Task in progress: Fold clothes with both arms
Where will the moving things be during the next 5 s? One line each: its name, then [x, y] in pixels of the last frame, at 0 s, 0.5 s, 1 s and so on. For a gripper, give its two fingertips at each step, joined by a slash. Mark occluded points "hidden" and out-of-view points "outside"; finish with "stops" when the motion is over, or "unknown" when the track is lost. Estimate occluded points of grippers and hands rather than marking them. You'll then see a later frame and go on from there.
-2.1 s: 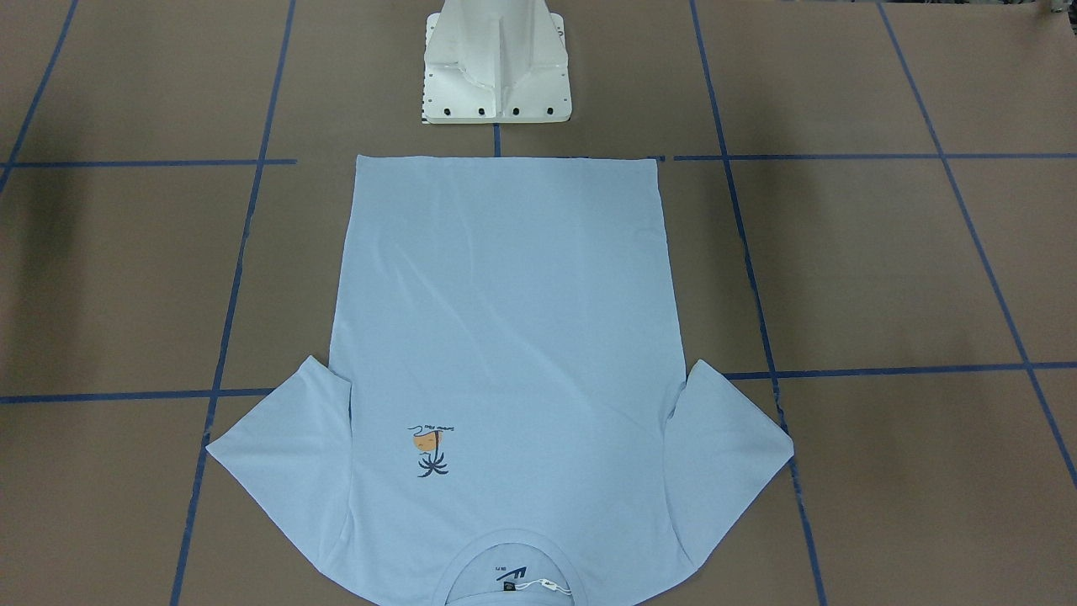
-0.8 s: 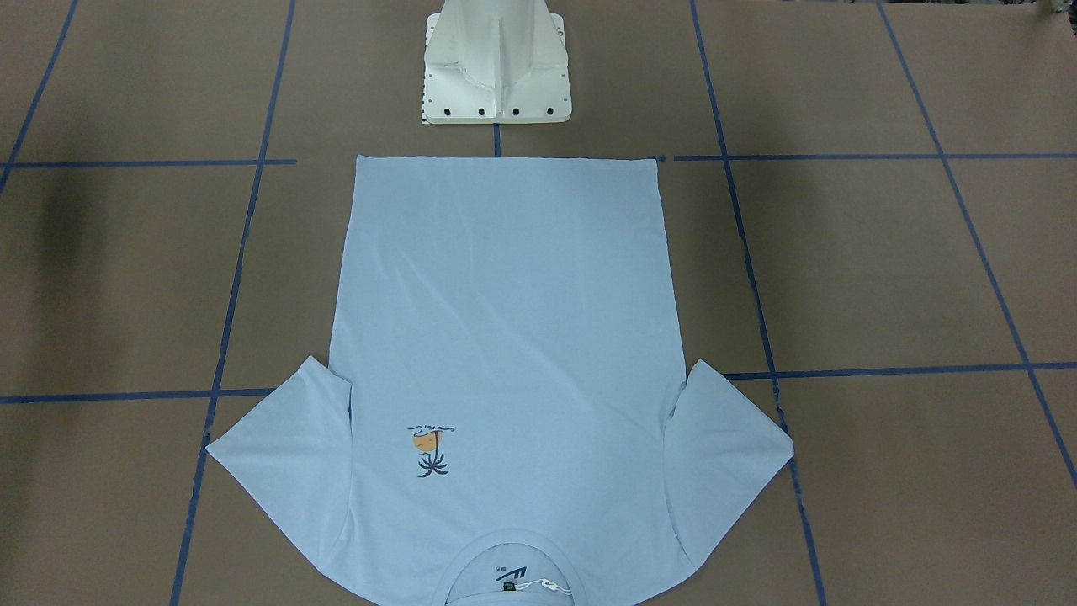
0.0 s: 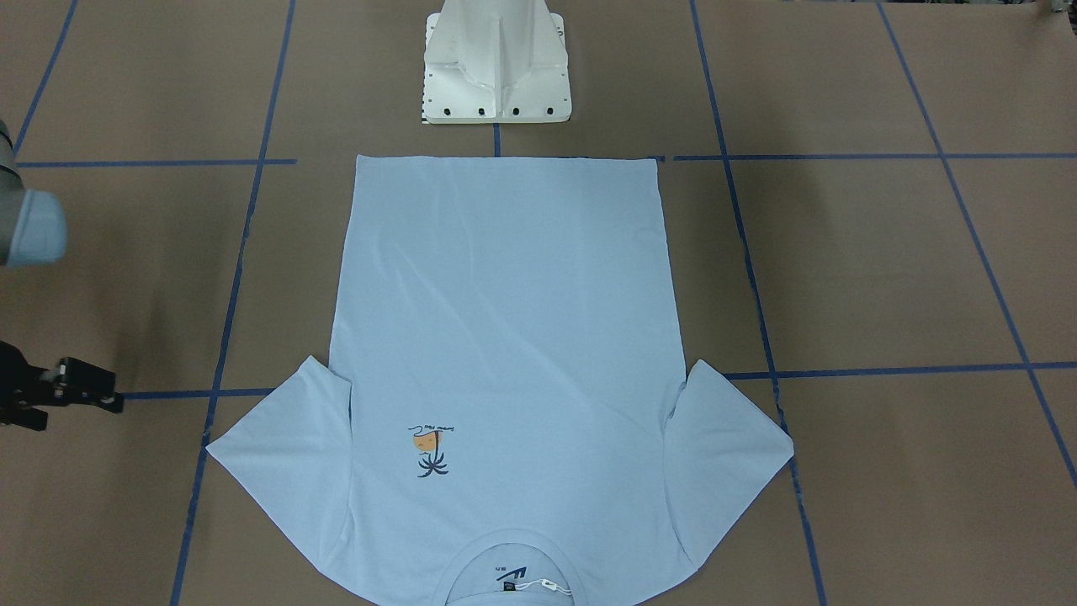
light blue T-shirt: [503, 397] [503, 397] [505, 397] [509, 397] [513, 397] [518, 397] [521, 397] stops
robot's left gripper: outside outside outside outside outside outside outside [1058, 272]/[1003, 251] [911, 358]/[857, 348] [830, 411]/[778, 405] [804, 429]/[764, 425]
robot's right gripper: [177, 434]/[108, 445] [230, 455]/[168, 457] [229, 460]/[181, 459] [232, 456]/[202, 455] [272, 443]/[271, 443] [400, 451]/[399, 451] [442, 459]/[427, 456] [452, 423]/[395, 419] [407, 365]/[348, 368] [384, 348]/[326, 352] [381, 344]/[324, 349]

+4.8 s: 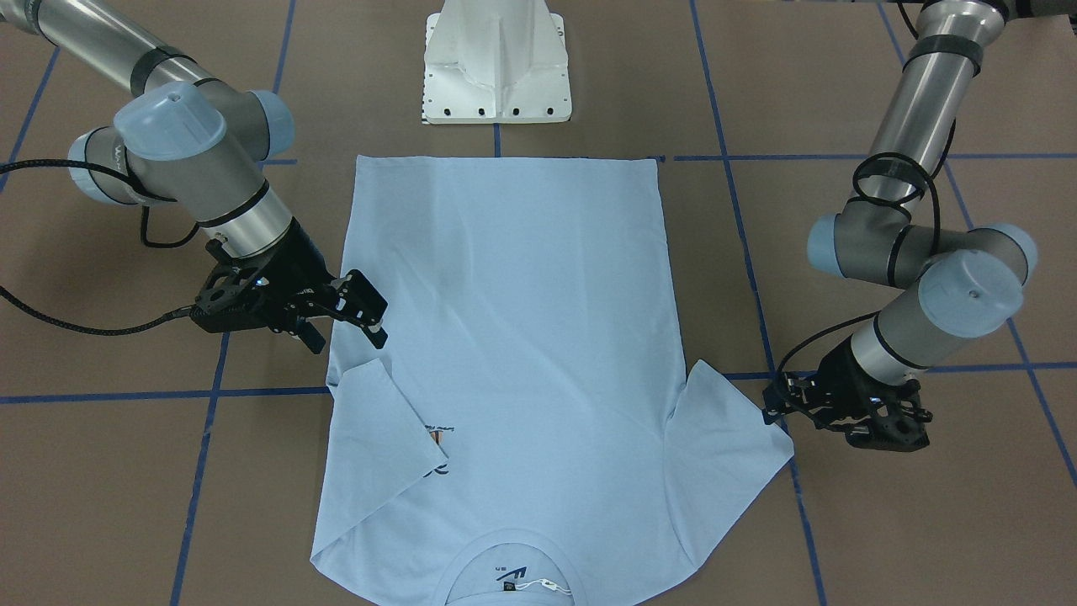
robot's left gripper: [814, 423]/[766, 418] [807, 439]/[768, 435] [803, 452]/[770, 449] [789, 453]/[777, 452] [739, 444]/[738, 444] [654, 439]/[653, 439] [619, 454]/[618, 454] [591, 425]/[572, 425] [616, 349]/[570, 343] [639, 301]/[595, 294] [642, 298]/[597, 290]
robot's right gripper: [381, 345]/[324, 350] [382, 343]/[324, 348] [381, 343]/[323, 349] [380, 343]/[323, 349] [380, 344]/[323, 349] [379, 345]/[322, 350] [378, 345]/[321, 350] [379, 340]/[322, 346] [402, 271]/[350, 269] [407, 185]/[361, 173] [375, 169]/[339, 154]

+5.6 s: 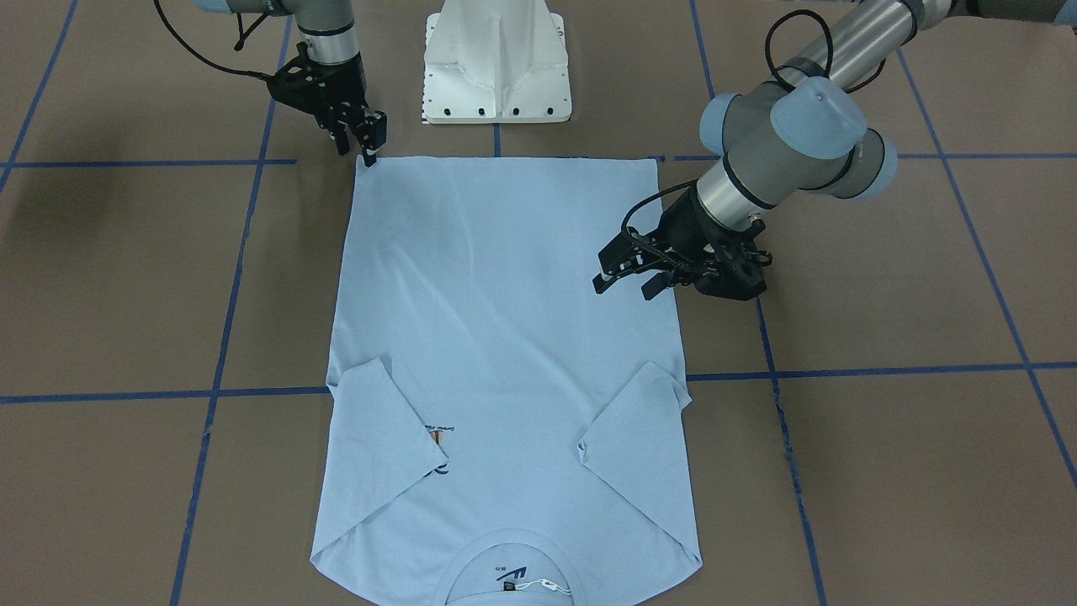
light blue T-shirt: [507, 389] [507, 389] [507, 389] [507, 389] [507, 388] [507, 387] [507, 387] [507, 387] [507, 387] [506, 382] [504, 367]
robot's left gripper: [642, 297]/[597, 290] [643, 298]/[598, 291] [643, 293]/[599, 287] [647, 221]/[607, 218] [657, 167]/[619, 170] [655, 154]/[628, 158] [653, 154]/[630, 158] [658, 160]/[634, 165] [654, 163]/[638, 167] [647, 163]/[647, 163] [632, 113]/[631, 113]
robot's right gripper: [371, 167]/[346, 157] [374, 167]/[354, 158] [365, 164]/[365, 164] [367, 158]/[366, 158] [369, 155]/[368, 154] [369, 155]/[368, 155] [370, 154]/[369, 154] [369, 155]/[369, 154] [367, 155]/[366, 155] [366, 155]/[366, 154] [349, 120]/[349, 120]

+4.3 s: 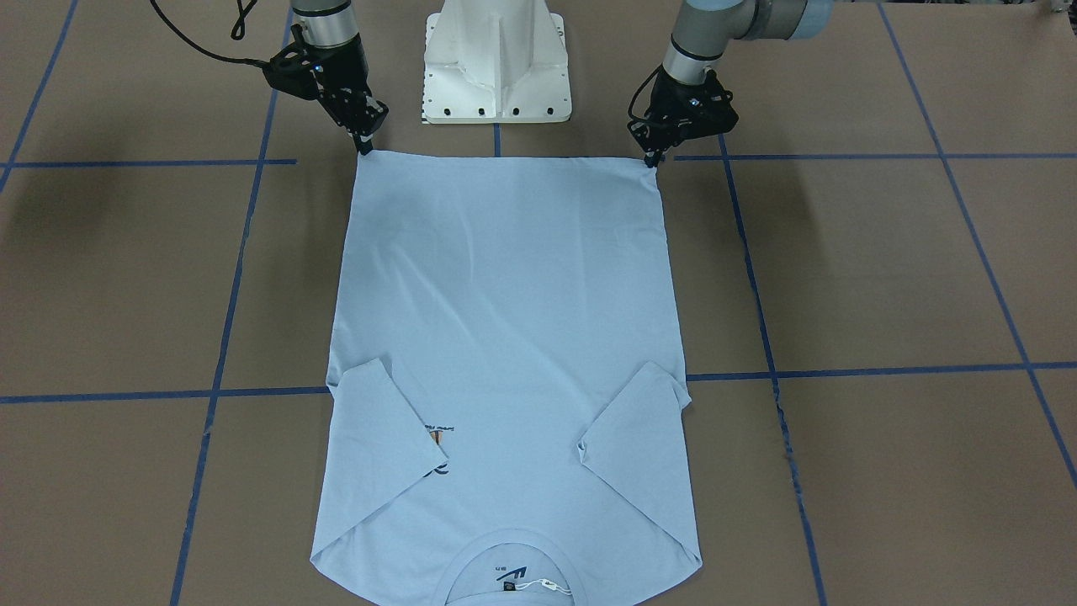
light blue T-shirt: [507, 387] [505, 372] [503, 357] [502, 341] [501, 383] [502, 418] stops
robot's left gripper: [648, 167]/[648, 167] [637, 135]/[637, 135] [630, 84]/[630, 84] [619, 170]/[619, 170] [660, 281]/[660, 281] [691, 382]/[690, 382] [700, 421]/[700, 421] [703, 432]/[702, 432] [711, 436]/[694, 440] [680, 414]/[655, 416] [668, 376]/[642, 375]
robot's right gripper: [367, 155]/[366, 155] [359, 139]/[359, 139] [331, 103]/[330, 103] [337, 184]/[336, 184] [296, 336]/[296, 336] [298, 449]/[298, 448] [315, 475]/[314, 474] [320, 494]/[319, 493] [335, 498]/[321, 491] [342, 435]/[312, 421] [344, 337]/[311, 318]

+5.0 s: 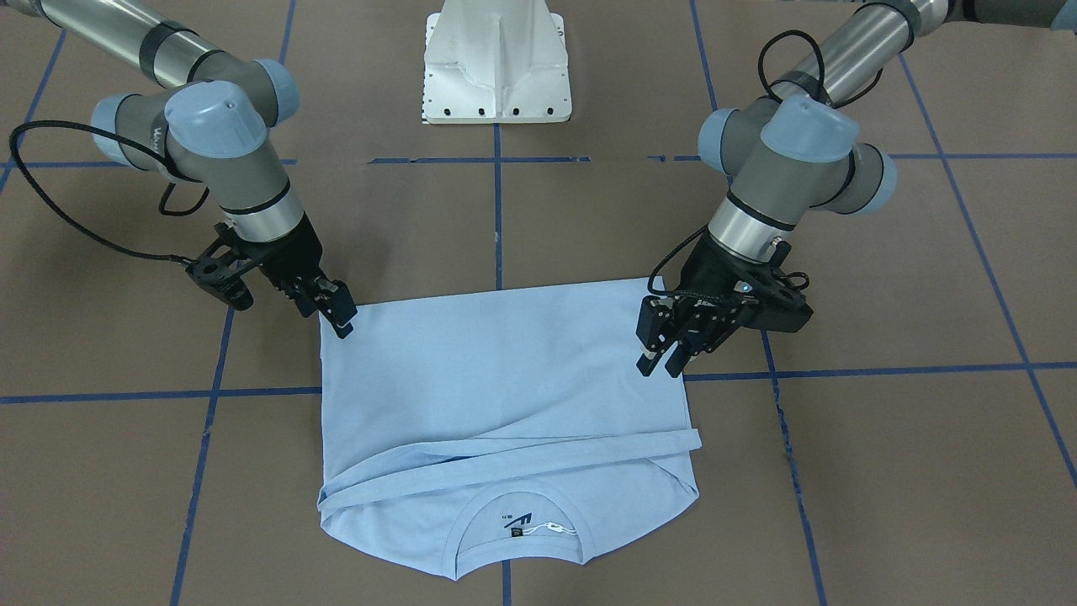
light blue T-shirt: [507, 423] [507, 423] [507, 423] [490, 400] [466, 362] [398, 245] [394, 237] stops
robot's left gripper: [669, 375]/[643, 373] [671, 370]/[645, 368] [669, 370]/[643, 368] [669, 370]/[643, 369] [666, 368]/[640, 367] [668, 360]/[637, 359] [658, 341]/[626, 338] [640, 288]/[611, 288] [616, 220]/[590, 225] [588, 202]/[561, 206] [586, 205]/[562, 210]
robot's right gripper: [346, 334]/[312, 315] [351, 328]/[319, 308] [341, 326]/[318, 312] [335, 315]/[334, 315] [328, 217]/[327, 216] [319, 88]/[318, 88] [340, 54]/[308, 50] [356, 99]/[311, 92] [314, 193]/[272, 180] [298, 217]/[258, 201] [293, 217]/[253, 201]

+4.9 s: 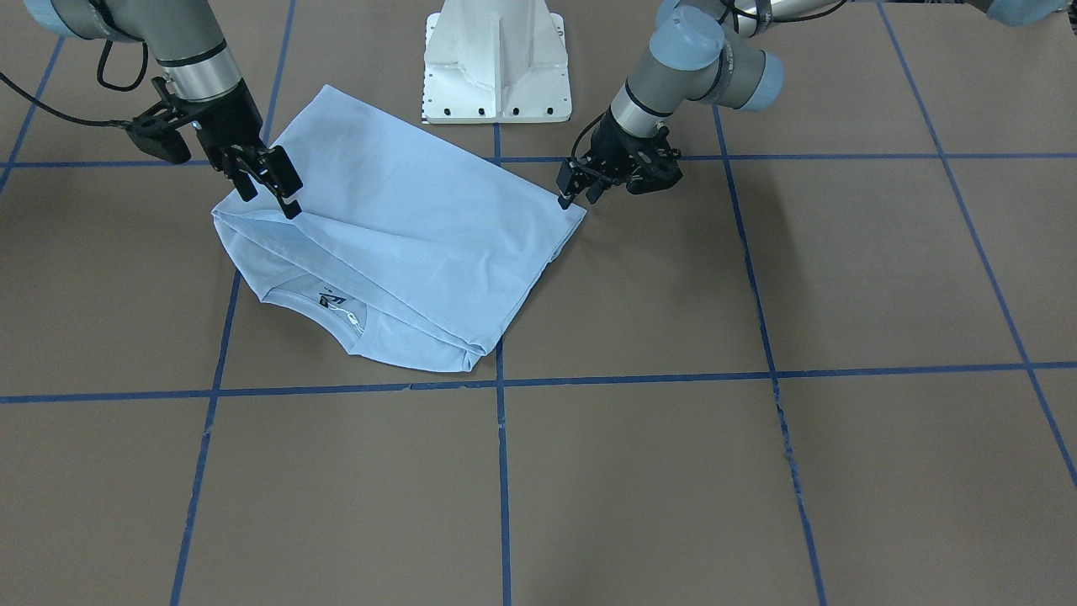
light blue T-shirt: [394, 236] [394, 236] [394, 236] [394, 236] [407, 247] [428, 264] [454, 295] [486, 348] [495, 362] stops
robot's left gripper: [587, 204]/[562, 209] [584, 205]/[562, 210] [583, 208]/[561, 212] [582, 209]/[563, 214] [572, 212]/[572, 212] [602, 249]/[601, 249] [614, 386]/[613, 386] [639, 492]/[633, 494] [641, 449]/[613, 453] [637, 430]/[610, 433] [633, 425]/[605, 429]
robot's right gripper: [293, 217]/[253, 201] [290, 215]/[250, 199] [290, 211]/[250, 195] [292, 207]/[252, 191] [293, 205]/[253, 189] [295, 204]/[255, 189] [320, 205]/[281, 191] [350, 202]/[312, 189] [388, 204]/[348, 191] [420, 213]/[379, 201] [422, 219]/[382, 207]

